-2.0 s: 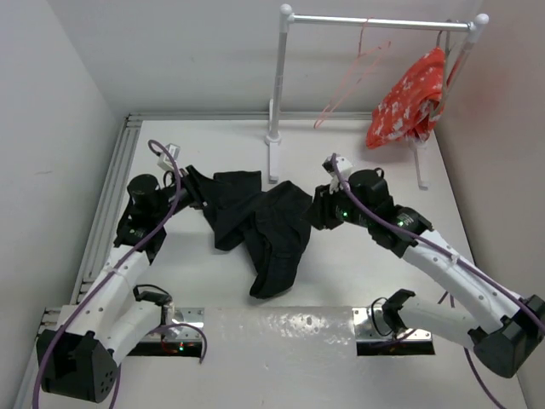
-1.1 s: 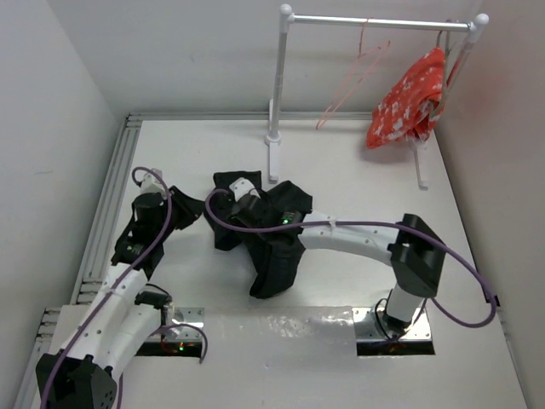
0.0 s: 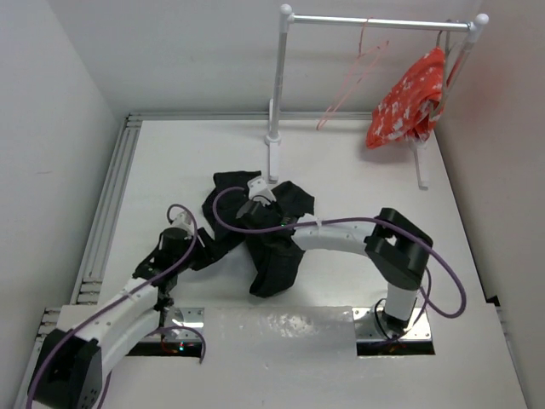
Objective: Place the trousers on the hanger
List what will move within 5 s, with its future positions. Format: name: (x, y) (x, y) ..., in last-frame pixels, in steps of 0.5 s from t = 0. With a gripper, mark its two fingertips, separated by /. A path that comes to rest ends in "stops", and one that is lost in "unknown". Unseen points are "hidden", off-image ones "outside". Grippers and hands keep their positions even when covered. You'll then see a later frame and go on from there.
black trousers: (262, 226) (272, 222) (260, 231) (265, 238) (289, 242) (297, 239) (298, 239) (299, 238) (311, 235) (305, 235) (302, 236)
robot's left gripper: (216, 257)/(227, 252) (231, 240)/(233, 240) (175, 182)/(176, 181) (180, 159)/(182, 158) (220, 161)/(241, 159) (219, 222)/(227, 222) (221, 217)/(232, 217) (228, 218)/(229, 218) (208, 183)/(210, 182) (191, 217)/(195, 217) (221, 197)/(226, 197)
robot's right gripper: (275, 214)/(275, 214) (339, 203)/(340, 203) (348, 199)/(348, 199) (362, 193)/(362, 193) (413, 199)/(434, 212) (369, 199)/(369, 199) (332, 226)/(336, 226) (328, 226)/(335, 227) (329, 224)/(335, 224) (328, 228)/(333, 228) (331, 230)/(331, 230)

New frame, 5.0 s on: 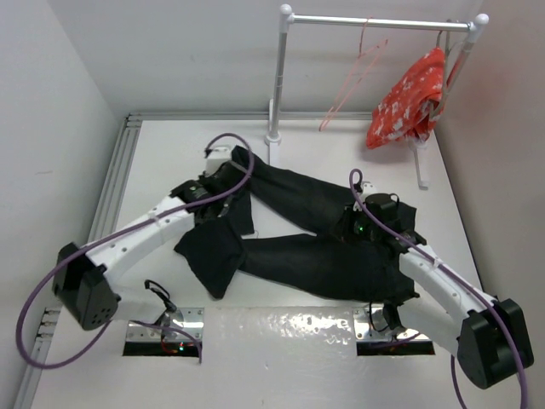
black trousers: (302, 236) (302, 236) (302, 236) (302, 236) (295, 234) (288, 230) (288, 230) (290, 230) (294, 223) stops
robot's left gripper: (217, 199)/(223, 199) (246, 215)/(249, 215) (249, 222)/(255, 223) (244, 218)/(245, 219) (184, 168)/(186, 168) (146, 159)/(148, 158) (152, 159)/(154, 159) (157, 168)/(158, 168) (157, 173)/(158, 173) (142, 169)/(143, 168) (146, 149)/(154, 144)
robot's right gripper: (330, 230)/(331, 230) (331, 230)/(331, 230) (330, 231)/(331, 231) (330, 231)/(331, 231) (334, 227)/(335, 227) (349, 222)/(350, 223) (392, 214)/(402, 220) (400, 209)/(413, 227) (403, 204)/(403, 204) (418, 174)/(425, 186) (377, 179)/(379, 180)

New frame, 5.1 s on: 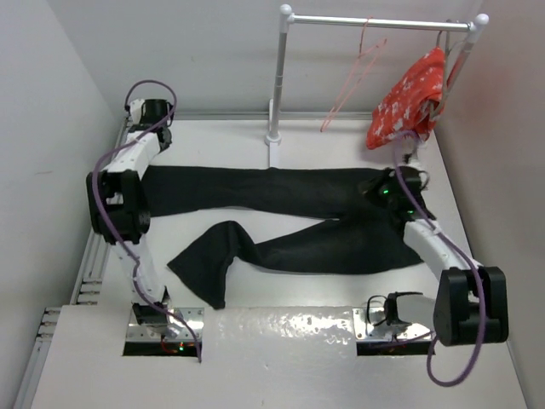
black trousers: (295, 222) (295, 222) (295, 222) (295, 222) (295, 222) (290, 220) (284, 217) stops
robot's left gripper: (153, 150)/(157, 148) (207, 208)/(214, 206) (171, 247)/(182, 239) (173, 264)/(185, 253) (183, 261)/(185, 259) (179, 225)/(180, 224) (147, 194)/(149, 193) (131, 200)/(141, 191) (142, 256)/(146, 248) (148, 261)/(155, 248) (153, 251)/(154, 249)
robot's right gripper: (360, 185)/(361, 185) (342, 222)/(342, 222) (341, 226)/(341, 226) (339, 228)/(339, 228) (339, 228)/(339, 228) (339, 226)/(340, 226) (338, 227)/(341, 228) (341, 226)/(341, 226) (341, 227)/(341, 227) (338, 228)/(339, 229) (340, 227)/(347, 229)

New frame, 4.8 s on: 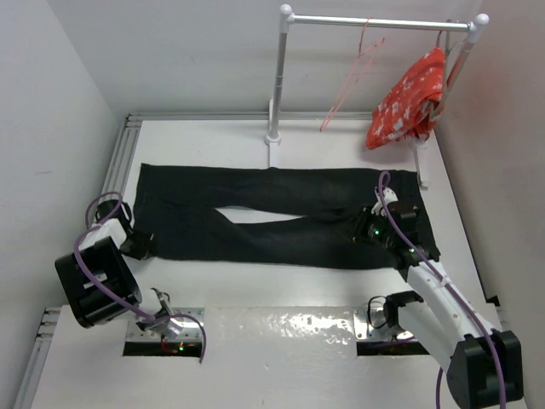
black trousers: (284, 217) (284, 214) (284, 213) (282, 214) (283, 211) (279, 210) (275, 212) (276, 210) (280, 204) (286, 199) (288, 198)
robot's left gripper: (154, 255)/(155, 253) (146, 226)/(147, 225) (153, 221)/(154, 220) (160, 226)/(161, 224) (150, 216)/(151, 215) (132, 216)/(133, 214) (142, 211)/(143, 210) (149, 203)/(150, 201) (154, 178)/(155, 176) (160, 160)/(161, 159) (159, 164)/(167, 159)
robot's right gripper: (337, 228)/(340, 229) (362, 229)/(374, 235) (423, 238)/(434, 256) (411, 254)/(418, 268) (424, 250)/(424, 250) (445, 237)/(445, 237) (431, 214)/(431, 214) (427, 194)/(427, 195) (425, 190)/(425, 190) (421, 185)/(421, 186) (417, 175)/(424, 184)

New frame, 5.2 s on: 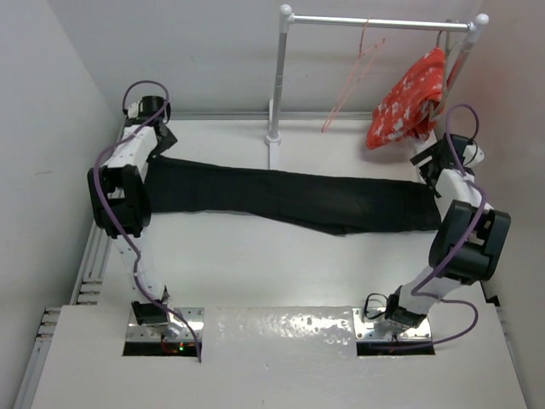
black trousers: (288, 198) (288, 198) (288, 200) (288, 203) (284, 217) (284, 217) (288, 218) (303, 221) (316, 225) (312, 220) (294, 217)
robot's left gripper: (151, 158)/(166, 148) (156, 223)/(163, 213) (164, 212)/(168, 203) (160, 213)/(161, 211) (146, 225)/(153, 215) (207, 182)/(208, 182) (263, 229)/(265, 229) (286, 235)/(288, 235) (319, 259)/(320, 259) (326, 268)/(327, 268) (257, 204)/(261, 204)
robot's right gripper: (418, 164)/(433, 186) (400, 211)/(406, 221) (406, 222)/(414, 246) (410, 232)/(410, 233) (415, 234)/(426, 262) (422, 236)/(427, 258) (426, 232)/(426, 234) (441, 180)/(444, 183) (419, 160)/(421, 163) (383, 136)/(385, 138) (318, 128)/(321, 129)

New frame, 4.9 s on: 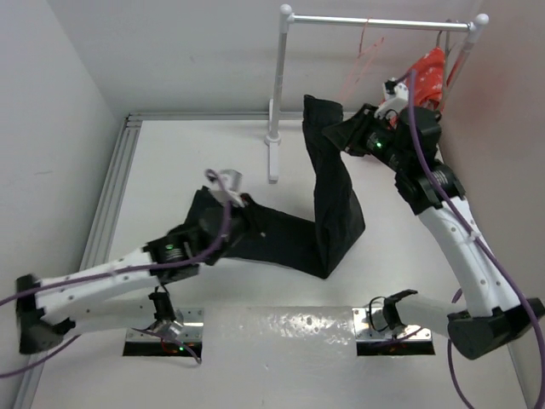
black trousers: (298, 216) (275, 220) (256, 231) (252, 237) (251, 238) (251, 239) (251, 239) (252, 237) (253, 232) stops
robot's left gripper: (272, 211)/(276, 211) (194, 202)/(200, 201) (172, 209)/(177, 208) (168, 208)/(173, 206) (177, 203)/(183, 200) (236, 211)/(242, 209) (210, 228)/(214, 226) (213, 223)/(217, 221) (248, 243)/(252, 242) (253, 233)/(257, 232) (275, 229)/(279, 228)
robot's right gripper: (326, 129)/(329, 130) (263, 143)/(267, 143) (208, 188)/(211, 187) (186, 239)/(193, 235) (209, 239)/(217, 234) (301, 245)/(301, 245) (316, 246)/(317, 246) (316, 226)/(317, 226) (319, 210)/(319, 210) (311, 231)/(312, 231) (313, 253)/(314, 253)

